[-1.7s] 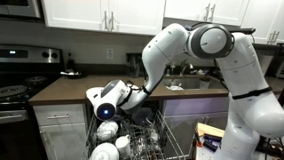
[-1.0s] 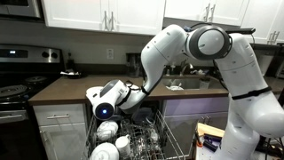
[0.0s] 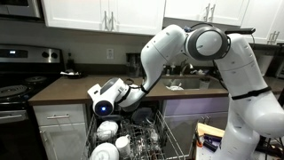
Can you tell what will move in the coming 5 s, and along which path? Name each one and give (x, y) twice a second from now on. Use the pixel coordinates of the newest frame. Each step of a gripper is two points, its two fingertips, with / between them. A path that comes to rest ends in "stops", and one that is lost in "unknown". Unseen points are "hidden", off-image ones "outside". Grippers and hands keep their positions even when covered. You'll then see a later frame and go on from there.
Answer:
gripper: (104, 92)/(103, 95) (104, 91)/(103, 98) (104, 90)/(102, 100) (102, 90)/(100, 101) (100, 89)/(98, 101) (98, 88)/(95, 102) (93, 95)/(91, 109) (91, 98)/(90, 113) (93, 98)/(92, 113) (93, 100)/(94, 114) (93, 101)/(94, 115)

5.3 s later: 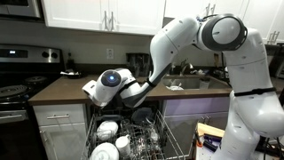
gripper: (95, 102)/(96, 116) (99, 101)/(99, 115) (101, 100)/(101, 113) (102, 100)/(102, 114) (103, 101)/(103, 114) (105, 101)/(105, 114) (104, 101)/(104, 113) (103, 99)/(103, 112) (103, 98)/(103, 110) stops

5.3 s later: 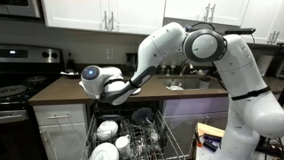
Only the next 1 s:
gripper: (99, 96)/(99, 108) (94, 95)/(94, 108) (93, 89)/(94, 104)

